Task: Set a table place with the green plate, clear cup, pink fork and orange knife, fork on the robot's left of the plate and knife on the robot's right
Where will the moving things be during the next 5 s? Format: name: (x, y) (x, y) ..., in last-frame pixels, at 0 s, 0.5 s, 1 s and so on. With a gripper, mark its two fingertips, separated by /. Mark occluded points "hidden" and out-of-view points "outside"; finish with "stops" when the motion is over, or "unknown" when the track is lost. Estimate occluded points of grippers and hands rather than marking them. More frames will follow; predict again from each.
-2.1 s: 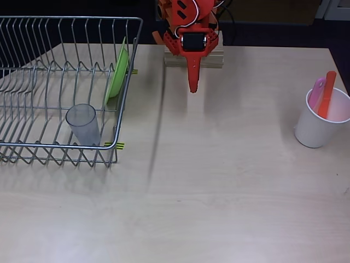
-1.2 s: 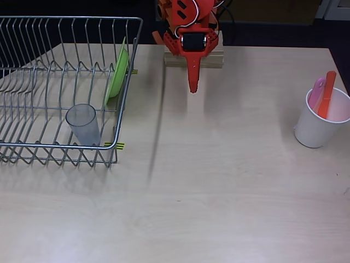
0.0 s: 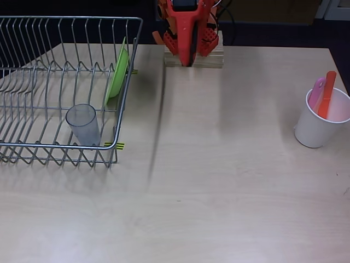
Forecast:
green plate: (117, 73) (117, 73) (117, 73) (117, 73) (115, 73) (112, 50) (133, 49) (154, 48) (172, 69) (186, 88) (186, 104)
gripper: (188, 70)/(187, 70) (161, 52)/(153, 50) (137, 47)/(117, 40) (129, 53)/(115, 48) (122, 57)/(121, 57) (111, 33)/(110, 33) outside (180, 30)/(180, 30) (184, 35)/(184, 35) (191, 73)/(191, 73) (203, 99)/(203, 99)

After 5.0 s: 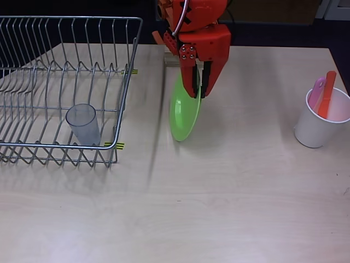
green plate: (185, 102) (202, 119) (202, 126) stops
gripper: (202, 98)/(202, 98) (234, 126)/(232, 126) (244, 138)/(229, 137) (248, 140)/(221, 140) (251, 125)/(223, 128) (191, 104)/(160, 106) (97, 85)/(79, 88) (79, 94)/(61, 104) (93, 98)/(62, 120) (99, 103)/(65, 128) (101, 108)/(68, 133)

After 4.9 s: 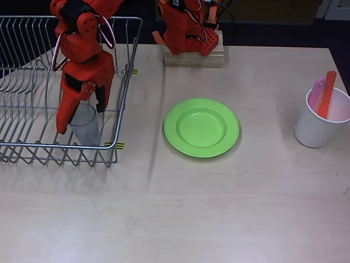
clear cup: (84, 125) (91, 120) (71, 104) (106, 107) (153, 130) (184, 158) (197, 170) (198, 172) (202, 172) (206, 173) (208, 171)
gripper: (99, 108)/(65, 133) (97, 109)/(76, 124) (80, 99)/(56, 113) (101, 90)/(80, 103) (181, 139)/(175, 160) (198, 156)/(192, 178) (202, 160)/(192, 187) (204, 159)/(195, 195) (208, 153)/(203, 182) (211, 159)/(206, 186) (218, 164)/(212, 193)

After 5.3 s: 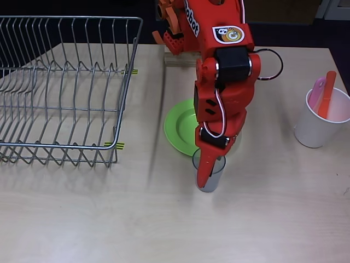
gripper: (218, 160)/(204, 183) (216, 157)/(201, 185) (216, 156)/(198, 192) (216, 146)/(201, 176) (220, 147)/(203, 189) (220, 136)/(201, 180) (236, 109)/(219, 141) (258, 71)/(244, 93) (279, 74)/(298, 89) (291, 61)/(299, 68) (317, 63)/(326, 77)

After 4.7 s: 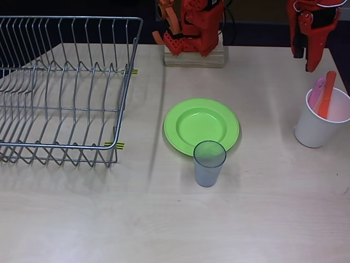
orange knife: (326, 99) (326, 99) (326, 99) (326, 99) (326, 98) (334, 94) (327, 91) (271, 94) (215, 97) (174, 105) (159, 118)
gripper: (296, 59)/(304, 68) (329, 69)/(337, 83) (334, 73)/(340, 84) (330, 74)/(333, 82) (329, 79)/(330, 81) (335, 77)/(335, 77) outside (326, 30)/(326, 30) (220, 53)/(220, 53) (179, 77)/(179, 77) (160, 95)/(160, 95)

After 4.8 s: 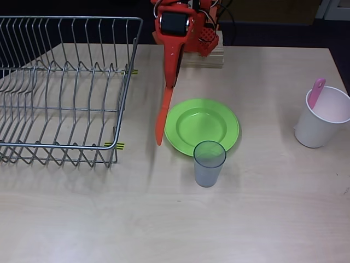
orange knife: (165, 113) (151, 126) (156, 131) (156, 136) (151, 141) (147, 142) stops
gripper: (170, 86)/(170, 86) (156, 102)/(156, 102) (164, 107)/(164, 107) (166, 106)/(165, 109) (166, 104)/(163, 107) (180, 98)/(178, 100) (238, 73)/(237, 78) (286, 66)/(289, 68) (306, 73)/(322, 85) (316, 79)/(326, 86) (317, 84)/(318, 84)

